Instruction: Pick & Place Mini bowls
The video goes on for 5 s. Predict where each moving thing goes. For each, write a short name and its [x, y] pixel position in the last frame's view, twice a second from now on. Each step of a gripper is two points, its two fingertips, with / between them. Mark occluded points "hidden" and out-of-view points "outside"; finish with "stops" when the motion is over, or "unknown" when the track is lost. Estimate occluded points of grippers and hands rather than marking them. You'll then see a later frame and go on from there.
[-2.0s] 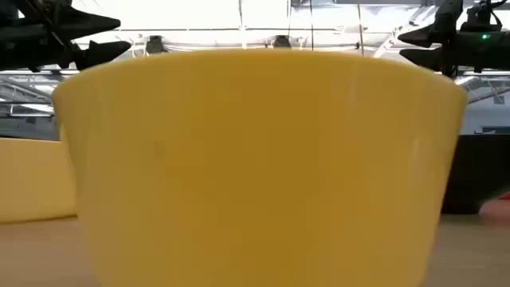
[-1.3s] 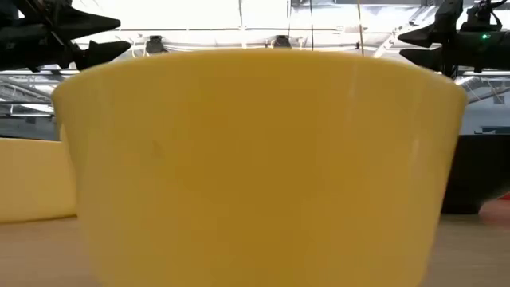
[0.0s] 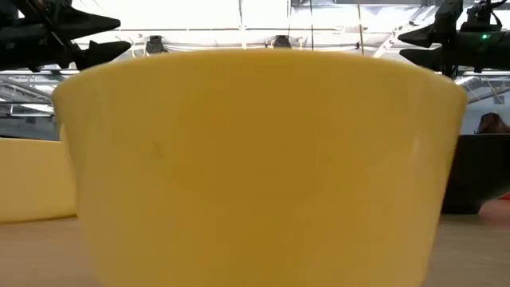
robot's left gripper: [131, 40]/[120, 21] [131, 40]/[120, 21] [131, 40]/[120, 21] [131, 40]/[120, 21] [131, 40]/[120, 21] [131, 40]/[120, 21] [133, 37]/[125, 20] [162, 55]/[161, 43] [152, 109]/[158, 97] [78, 143]/[91, 139] [45, 165]/[59, 167]

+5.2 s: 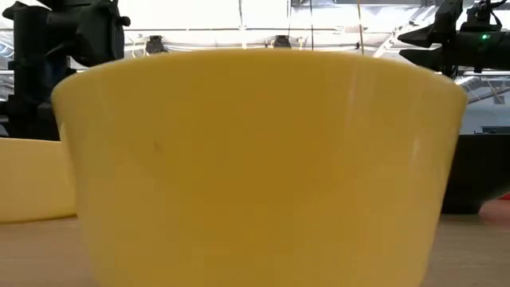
robot's left gripper: [36, 173]/[48, 178] [61, 177]/[61, 177] [193, 69]/[193, 68] [191, 73]/[191, 73] [140, 107]/[141, 107] [131, 120]/[131, 120] [133, 120]/[137, 121] [135, 98]/[143, 100] [170, 73]/[179, 68] [193, 50]/[199, 43] [204, 60]/[209, 53]

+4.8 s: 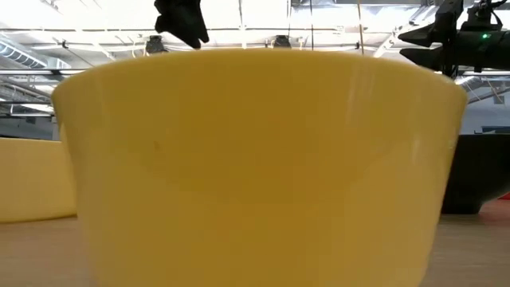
robot's left gripper: [202, 48]/[208, 40] [207, 74]/[212, 68] [211, 72]/[217, 65] [211, 72]/[217, 65] [222, 78]/[227, 72] [247, 90]/[249, 84] [236, 157]/[238, 160] [228, 169]/[228, 169] [214, 111]/[214, 111] [172, 75]/[173, 75] [141, 97]/[142, 97]
robot's right gripper: [399, 40]/[401, 52] [400, 38]/[402, 51] [382, 34]/[385, 44] [347, 70]/[350, 75] [348, 90]/[342, 91] [350, 110]/[342, 107] stops

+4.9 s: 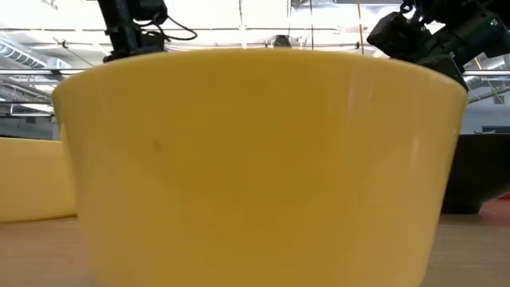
robot's left gripper: [143, 94]/[144, 94] [139, 98]/[141, 98] [139, 97]/[145, 97] [176, 69]/[181, 62] [113, 51]/[116, 36] outside outside outside outside [115, 60]/[115, 60] [203, 58]/[203, 58]
robot's right gripper: [353, 110]/[345, 109] [353, 110]/[345, 109] [353, 110]/[345, 109] [353, 110]/[345, 109] [353, 110]/[345, 109] [353, 110]/[345, 109] [353, 110]/[345, 109] [353, 110]/[346, 109] [353, 110]/[346, 110] [361, 124]/[353, 122] [346, 104]/[339, 101]

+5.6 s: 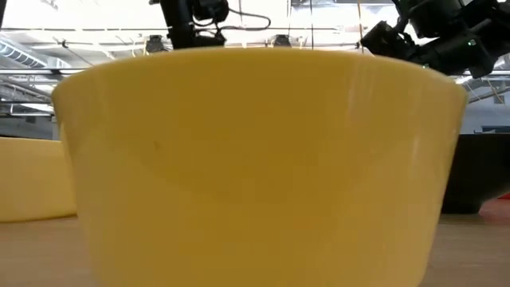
robot's left gripper: [201, 95]/[201, 95] [195, 103]/[195, 103] [192, 104]/[192, 104] [190, 104]/[190, 104] [190, 98]/[189, 100] [193, 92]/[191, 97] [204, 69]/[205, 75] [187, 71]/[187, 69] [173, 63]/[171, 56] [161, 56]/[156, 48] [149, 37]/[144, 26]
robot's right gripper: [329, 99]/[328, 98] [327, 98]/[327, 98] [327, 98]/[327, 98] [327, 98]/[327, 98] [327, 98]/[327, 98] [327, 98]/[327, 98] [326, 95]/[326, 95] [335, 97]/[334, 97] [339, 124]/[332, 125] [330, 161]/[324, 158] [312, 169]/[312, 169]

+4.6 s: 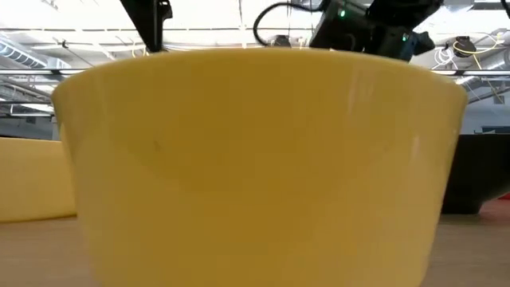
robot's left gripper: [156, 55]/[150, 47] [147, 29]/[142, 17] [138, 2]/outside outside [146, 15]/outside [197, 57]/[197, 48] [228, 98]/[231, 90] [220, 127]/[216, 125] [213, 160]/[210, 162] [209, 172]/[207, 174] [223, 123]/[222, 123]
robot's right gripper: [334, 173]/[327, 168] [305, 164]/[305, 164] [230, 140]/[230, 140] [209, 146]/[209, 147] [243, 115]/[241, 118] [315, 60]/[310, 68] [356, 69]/[351, 80] [363, 79]/[357, 89] stops

